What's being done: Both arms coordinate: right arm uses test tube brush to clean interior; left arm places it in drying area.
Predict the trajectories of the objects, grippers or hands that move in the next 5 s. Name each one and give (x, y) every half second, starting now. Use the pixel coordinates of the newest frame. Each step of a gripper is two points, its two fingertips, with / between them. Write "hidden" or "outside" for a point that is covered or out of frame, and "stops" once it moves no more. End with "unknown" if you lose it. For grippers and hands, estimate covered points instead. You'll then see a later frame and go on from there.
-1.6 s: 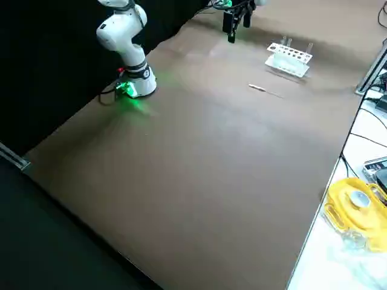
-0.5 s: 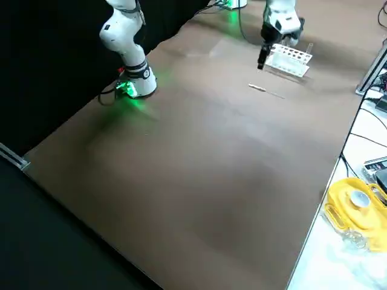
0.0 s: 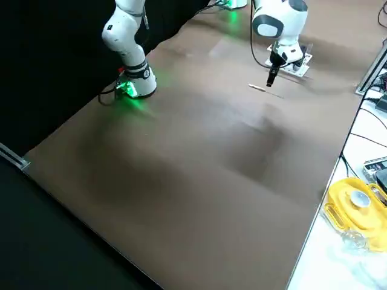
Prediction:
test tube brush with white bristles: (264, 91) (264, 91) (264, 91) (264, 91) (264, 91) (263, 91) (262, 90) (262, 85) (274, 74) (287, 63) hidden
robot's right gripper: (269, 85)/(273, 72) (269, 91)/(273, 79) (271, 95)/(274, 85) (274, 98)/(277, 88) (276, 94)/(277, 91) (276, 93)/(277, 93) (275, 91)/(275, 91) (275, 83)/(275, 83) (282, 71)/(282, 71) (297, 49)/(297, 49) (311, 22)/(310, 22)

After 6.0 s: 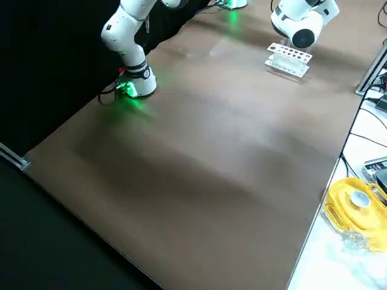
robot's right gripper: (320, 4)/(319, 4) (319, 8)/(318, 8) (319, 10)/(318, 10) (319, 11)/(318, 11) (318, 13)/(318, 13) (315, 16)/(315, 16) (315, 20)/(314, 20) (314, 26)/(314, 26) (314, 28)/(313, 28) (316, 24)/(316, 24) (316, 17)/(316, 17)

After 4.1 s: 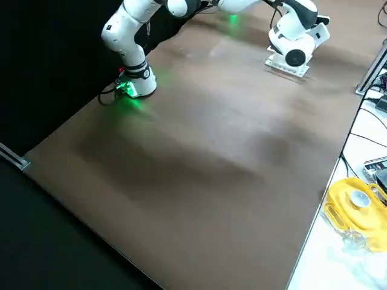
test tube brush with white bristles: hidden hidden hidden hidden hidden hidden hidden (291, 71) (282, 76) (279, 79) (276, 81)
robot's left gripper: outside outside outside outside outside (319, 13)/(335, 20) (317, 25)/(335, 30) (313, 35)/(331, 39) (303, 47)/(320, 51) (296, 52)/(313, 56) (298, 53)/(311, 56)
robot's right gripper: (314, 28)/(314, 27) (316, 23)/(316, 23) (316, 15)/(316, 15) (317, 12)/(317, 12) (321, 9)/(321, 9) (324, 12)/(324, 12) (314, 38)/(314, 38) (306, 58)/(306, 58) (298, 69)/(298, 69) (290, 77)/(290, 77) (285, 79)/(285, 79)

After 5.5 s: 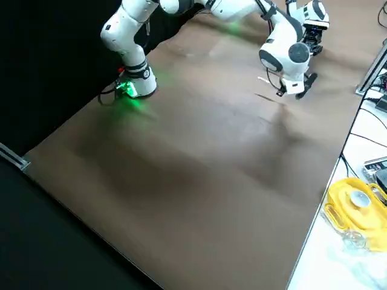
test tube brush with white bristles: (273, 83) (270, 87) (268, 91) (265, 94) stops
clear glass test tube: hidden hidden hidden hidden hidden hidden (323, 26) (318, 25) (314, 17) (316, 19) (320, 23)
robot's left gripper: (300, 54)/(308, 56) (302, 54)/(308, 56) (303, 55)/(307, 55) (304, 54)/(309, 54) (314, 43)/(319, 44) (323, 30)/(328, 32) (321, 26)/(324, 30) (324, 25)/(323, 28) (319, 24)/(315, 26) (321, 24)/(316, 25) (322, 30)/(317, 29)
robot's right gripper: (284, 91)/(284, 90) (278, 98)/(279, 97) (276, 98)/(276, 98) (273, 101)/(280, 91) (274, 89)/(282, 73) (262, 64)/(270, 48) (257, 37)/(265, 20) (240, 17)/(250, 2) (233, 25)/(243, 11) (231, 28)/(242, 13) (226, 38)/(239, 24)

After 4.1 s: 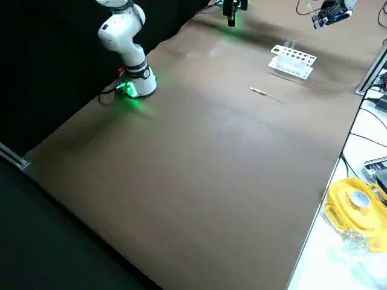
clear glass test tube: (313, 15) (317, 20) (321, 25) (325, 29) (327, 31) (324, 35) (320, 38) (318, 40) (318, 40) (317, 42) (315, 43)
robot's left gripper: (321, 23)/(316, 25) (320, 27)/(315, 27) (321, 32)/(317, 32) (325, 38)/(321, 38) (328, 39)/(323, 38) (324, 42)/(319, 41) (321, 44)/(316, 44) (319, 46)/(314, 46) stops
robot's right gripper: (232, 26)/(243, 11) (230, 33)/(242, 18) (227, 39)/(239, 24) stops

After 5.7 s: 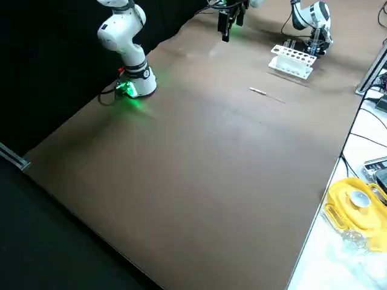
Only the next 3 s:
clear glass test tube: (313, 46) (314, 49) (315, 52) stops
robot's left gripper: (316, 51)/(311, 50) (316, 51)/(311, 51) (326, 48)/(308, 47) (338, 35)/(319, 35) (347, 14)/(332, 15) outside outside

